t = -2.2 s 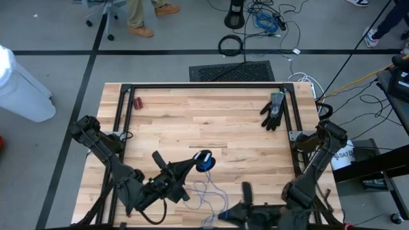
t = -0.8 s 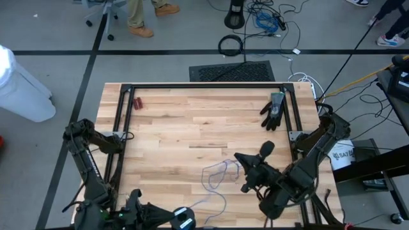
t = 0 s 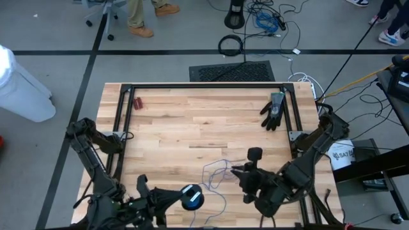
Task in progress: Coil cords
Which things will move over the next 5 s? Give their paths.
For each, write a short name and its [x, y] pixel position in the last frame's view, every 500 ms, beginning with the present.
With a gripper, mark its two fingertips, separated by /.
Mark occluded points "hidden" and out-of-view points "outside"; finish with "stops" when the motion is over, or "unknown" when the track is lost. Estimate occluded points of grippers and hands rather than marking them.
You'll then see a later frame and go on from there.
black spool of blue wire: [192, 197] [197, 180] [198, 178] [199, 176] [200, 174] [201, 172] [201, 164] [197, 174] [190, 183] [187, 187] [189, 182]
robot's left gripper: [183, 194]/[183, 194] [188, 177]/[188, 178] [191, 172]/[191, 172] [191, 173]/[191, 173] [191, 173]/[191, 173] [192, 169]/[192, 169] [193, 163]/[193, 163] [189, 173]/[189, 173] [180, 183]/[180, 183] [178, 184]/[178, 184] [180, 177]/[180, 177]
robot's right gripper: [231, 170]/[232, 167] [231, 174]/[233, 165] [206, 178]/[209, 169] [202, 181]/[204, 172] [203, 175]/[203, 174] [198, 187]/[198, 187] [202, 208]/[202, 208] [219, 194]/[219, 194] [220, 180]/[220, 180] [214, 168]/[214, 168] [217, 183]/[217, 179]

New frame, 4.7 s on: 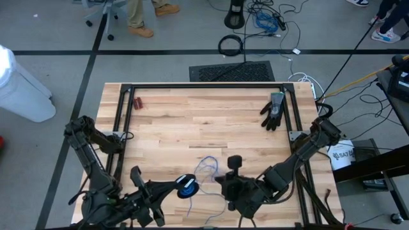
black spool of blue wire: [187, 187] [190, 178] [193, 172] [193, 173] [194, 173] [194, 173] [194, 172] [194, 172] [194, 172] [198, 165] [201, 159]
robot's left gripper: [178, 183]/[178, 183] [182, 174]/[182, 174] [184, 170]/[184, 170] [184, 170]/[184, 170] [185, 172]/[185, 172] [185, 172]/[185, 172] [184, 171]/[184, 171] [180, 178]/[180, 178] [184, 172]/[184, 172] [189, 161]/[189, 161] [192, 157]/[192, 157]
robot's right gripper: [215, 179]/[215, 178] [216, 182]/[217, 175] [198, 188]/[200, 179] [192, 176]/[194, 169] [192, 172]/[192, 172] [196, 193]/[196, 193] [214, 186]/[214, 186] [214, 165]/[214, 165] [232, 150]/[232, 150] [235, 167]/[235, 163] [250, 161]/[250, 155]

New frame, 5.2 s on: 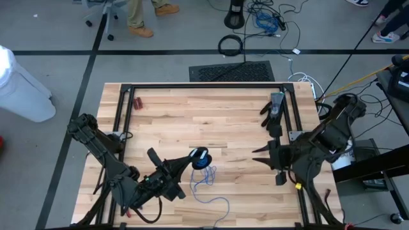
black spool of blue wire: [201, 158] [212, 165] [216, 165] [220, 165] [220, 165] [220, 165] [220, 166] [220, 166] [220, 166] [213, 157] [208, 173]
robot's left gripper: [192, 157]/[192, 157] [204, 161]/[204, 161] [213, 159]/[213, 159] [212, 161]/[212, 161] [212, 161]/[212, 161] [212, 161]/[212, 161] [212, 162]/[212, 162] [212, 162]/[212, 162] [212, 162]/[212, 162] [205, 154]/[205, 154] [199, 165]/[199, 165]
robot's right gripper: [253, 160]/[252, 155] [239, 175]/[239, 170] [228, 175]/[228, 170] [221, 166]/[223, 158] [219, 168]/[220, 160] [219, 170]/[219, 162] [211, 168]/[212, 160] [214, 168]/[214, 165] [213, 174]/[213, 174] [218, 187]/[218, 187] [232, 167]/[232, 167]

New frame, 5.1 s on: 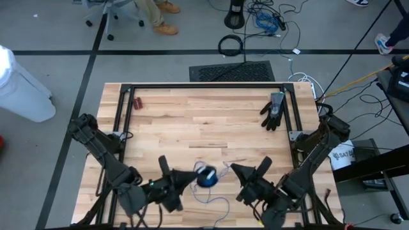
black spool of blue wire: [206, 176] [201, 171] [200, 161] [200, 161] [200, 162] [200, 164] [199, 162] [197, 166] [194, 167] [192, 161] [193, 158]
robot's left gripper: [199, 173]/[199, 173] [191, 168]/[191, 168] [190, 159]/[190, 159] [190, 159]/[190, 159] [191, 161]/[191, 161] [192, 162]/[192, 162] [190, 159]/[190, 159] [188, 164]/[188, 164] [185, 165]/[185, 165] [183, 160]/[183, 160] [185, 157]/[185, 157]
robot's right gripper: [231, 164]/[231, 164] [227, 163]/[227, 163] [217, 172]/[219, 167] [201, 171]/[202, 164] [196, 164]/[198, 158] [197, 165]/[197, 164] [205, 180]/[205, 180] [223, 172]/[223, 172] [222, 185]/[222, 185] [227, 172]/[228, 169] [211, 174]/[213, 167]

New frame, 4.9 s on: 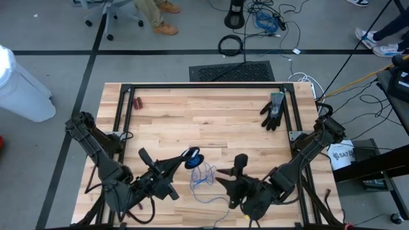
black spool of blue wire: [193, 158] [195, 159] [196, 161] [197, 164] [197, 164] [197, 163] [194, 170] [191, 169] [191, 164] stops
robot's left gripper: [184, 157]/[184, 157] [185, 156]/[185, 156] [188, 160]/[188, 160] [189, 161]/[189, 161] [189, 161]/[189, 161] [188, 161]/[188, 161] [185, 168]/[185, 168] [182, 165]/[182, 165] [182, 163]/[182, 163] stops
robot's right gripper: [215, 177]/[216, 170] [194, 174]/[195, 165] [189, 174]/[190, 166] [189, 174]/[189, 171] [193, 185]/[193, 185] [214, 179]/[214, 179] [220, 159]/[220, 159] [212, 171]/[213, 169] [209, 176]/[210, 172] [201, 179]/[202, 175] [199, 181]/[200, 174]

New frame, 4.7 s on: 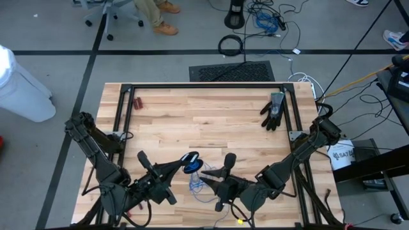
black spool of blue wire: [192, 162] [192, 163] [192, 163] [192, 162] [193, 161] [191, 167] [192, 175] [194, 172] [194, 164] [192, 159] [196, 161]
robot's left gripper: [183, 161]/[183, 161] [183, 162]/[183, 162] [183, 162]/[183, 162] [183, 161]/[183, 161] [184, 159]/[184, 159] [182, 165]/[182, 165] [183, 172]/[183, 172] [185, 171]/[185, 171] [184, 161]/[184, 161] [182, 156]/[182, 156] [187, 160]/[187, 160]
robot's right gripper: [200, 178]/[201, 173] [198, 182]/[199, 172] [194, 180]/[195, 171] [196, 186]/[196, 186] [212, 194]/[212, 194] [228, 172]/[228, 172] [216, 157]/[216, 157] [207, 160]/[207, 160] [203, 167]/[203, 164] [209, 178]/[209, 172] [196, 177]/[196, 171]

